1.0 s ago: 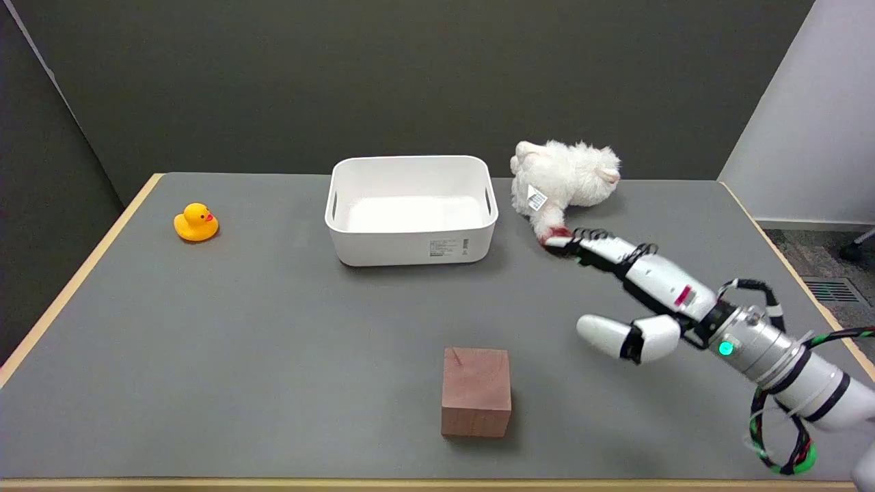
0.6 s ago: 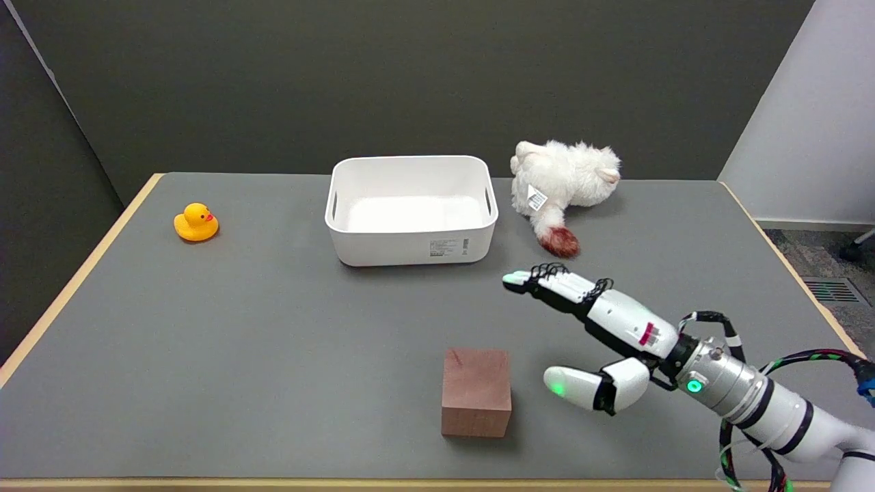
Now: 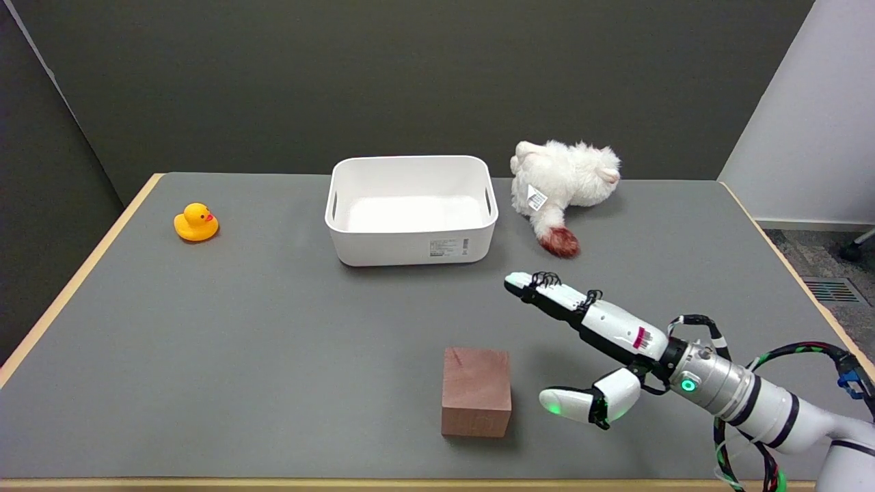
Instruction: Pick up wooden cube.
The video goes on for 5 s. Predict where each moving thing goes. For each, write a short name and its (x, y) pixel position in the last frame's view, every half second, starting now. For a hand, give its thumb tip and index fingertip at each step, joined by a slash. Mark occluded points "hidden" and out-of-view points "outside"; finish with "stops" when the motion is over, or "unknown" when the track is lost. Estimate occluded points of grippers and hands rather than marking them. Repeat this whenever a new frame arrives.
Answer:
white robot hand: (541, 398)/(507, 282) (524, 424)/(485, 314) (513, 418)/(470, 307) (515, 415)/(466, 302) (521, 420)/(469, 305) (518, 419)/(471, 304) (513, 402)/(473, 296) (505, 405)/(471, 300) (498, 408)/(469, 304) stops

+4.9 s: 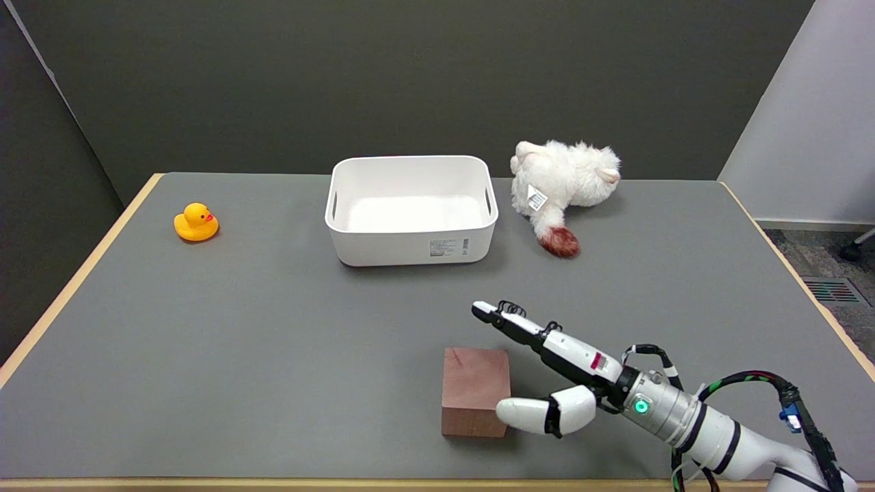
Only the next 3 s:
brown wooden cube: (476, 392) (471, 395) (467, 399) (462, 402) (458, 404) (455, 401) (455, 396)
white robot hand: (498, 409)/(473, 309) (492, 422)/(465, 317) (486, 436)/(457, 324) (480, 450)/(448, 332) (464, 440)/(437, 333) (453, 434)/(433, 341) (448, 433)/(437, 351)

